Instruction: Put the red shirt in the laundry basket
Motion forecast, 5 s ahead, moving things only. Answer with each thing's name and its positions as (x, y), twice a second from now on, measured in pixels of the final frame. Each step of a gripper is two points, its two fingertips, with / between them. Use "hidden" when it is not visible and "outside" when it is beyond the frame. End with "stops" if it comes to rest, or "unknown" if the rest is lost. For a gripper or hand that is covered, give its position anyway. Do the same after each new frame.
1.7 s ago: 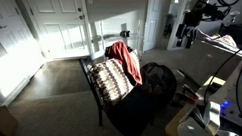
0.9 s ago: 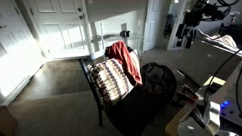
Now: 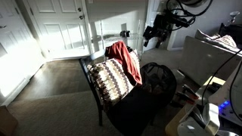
gripper: (156, 48)/(145, 47) (144, 45)/(133, 43) (138, 40)/(127, 37) (138, 36)/(127, 34) (132, 43)/(122, 40) (132, 43)/(122, 40) (133, 43)/(123, 40) (130, 44)/(121, 41) (129, 43)/(121, 40) (127, 44)/(119, 40) (126, 43)/(118, 40)

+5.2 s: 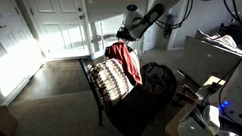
red shirt: (125, 61) (125, 61) (125, 61) (125, 61) (125, 61) (125, 61) (125, 60) (125, 59) (125, 55) (126, 46) (136, 40)
gripper: (128, 43)/(119, 40) (131, 43)/(122, 42) (130, 44)/(122, 44) (127, 45)/(120, 45) (129, 46)/(121, 46) (127, 47)/(120, 47) (124, 47)/(121, 47) (123, 45)/(122, 45) (121, 39)/(121, 39) (126, 28)/(125, 28) (140, 22)/(139, 22)

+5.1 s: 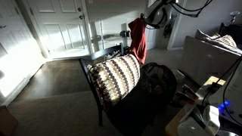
red shirt: (138, 39) (148, 39) (148, 43) (148, 48) (152, 45) (155, 45) (157, 48) (160, 48) (161, 48) (164, 48) (165, 49)
gripper: (142, 22)/(141, 22) (150, 19)/(150, 19) (150, 28)/(149, 28) (149, 30)/(149, 30) (154, 27)/(153, 27) (157, 27)/(156, 27) (158, 30)/(157, 31) (160, 30)/(160, 30) (162, 30)/(161, 31) (165, 31)/(164, 31) (165, 32)/(165, 32)

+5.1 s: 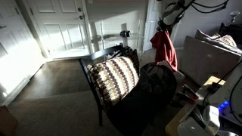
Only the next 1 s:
red shirt: (164, 49) (154, 78) (154, 79)
gripper: (165, 32)/(164, 32) (167, 30)/(162, 33) (168, 29)/(159, 34)

